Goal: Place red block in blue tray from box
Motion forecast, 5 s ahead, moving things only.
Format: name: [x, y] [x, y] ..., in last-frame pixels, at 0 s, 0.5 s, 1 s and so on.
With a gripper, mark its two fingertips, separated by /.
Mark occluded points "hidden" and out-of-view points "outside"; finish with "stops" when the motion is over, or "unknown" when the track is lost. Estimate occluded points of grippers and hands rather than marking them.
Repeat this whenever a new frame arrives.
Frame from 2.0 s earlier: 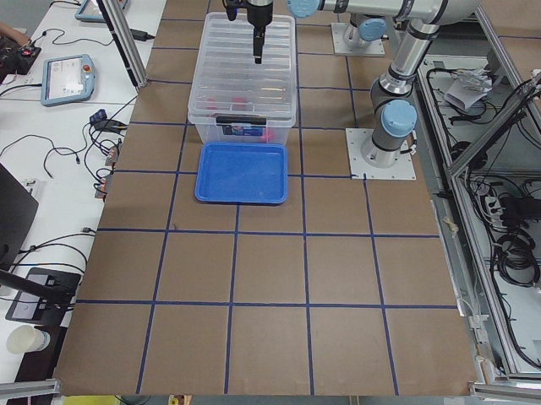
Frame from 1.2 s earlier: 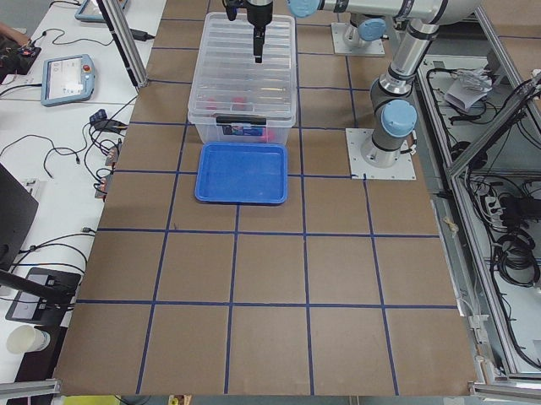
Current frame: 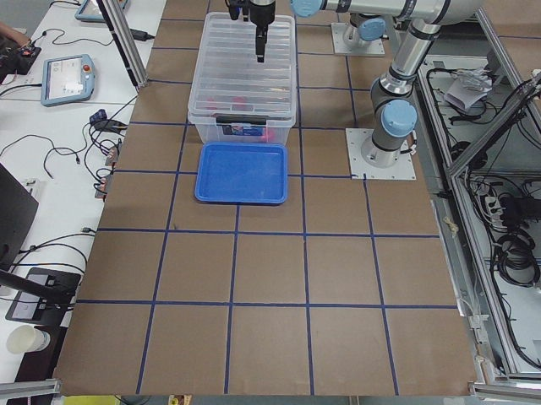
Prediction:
clear plastic box lid: [245, 62] [246, 53] [247, 44] [248, 36] [248, 32] [249, 29] stops
robot's left gripper: [261, 63]/[263, 46] [260, 63]/[262, 46] [260, 64]/[262, 46] [257, 67]/[260, 51] [253, 73]/[255, 56] [250, 82]/[255, 66] [247, 98]/[255, 82] [251, 109]/[256, 93] [250, 113]/[253, 97] [245, 119]/[250, 103] [244, 123]/[249, 107]
robot's right gripper: [251, 26]/[253, 14] [252, 21]/[252, 7] [252, 13]/outside [251, 6]/outside [252, 2]/outside [253, 0]/outside outside outside outside outside outside

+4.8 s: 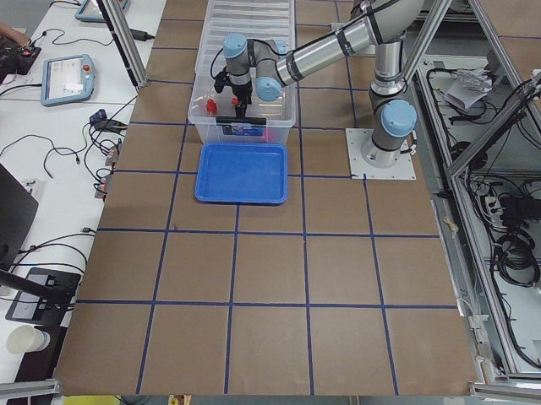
red block: hidden hidden hidden hidden hidden [238, 97] [237, 111] [236, 137] [236, 158] [239, 164] [242, 171]
robot's left gripper: [244, 121]/[249, 105] [243, 124]/[248, 108] [242, 130]/[247, 114] [243, 131]/[247, 119] [243, 125]/[245, 120] [238, 110]/[240, 104] [238, 100]/[238, 93] [239, 133]/[239, 125] [238, 166]/[239, 158] [242, 176]/[244, 166] [238, 166]/[241, 145]

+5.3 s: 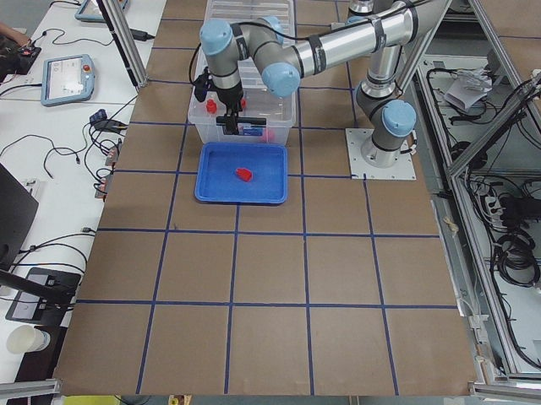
clear plastic box lid: [249, 27] [246, 50] [246, 57] [245, 60] stops
robot's left gripper: [236, 133]/[240, 113] [246, 82]/[247, 65] [253, 66]/[251, 50] stops
robot's right gripper: [263, 4]/outside [261, 13]/[261, 3] [261, 19]/[260, 8] [258, 17]/[257, 6] outside outside stops

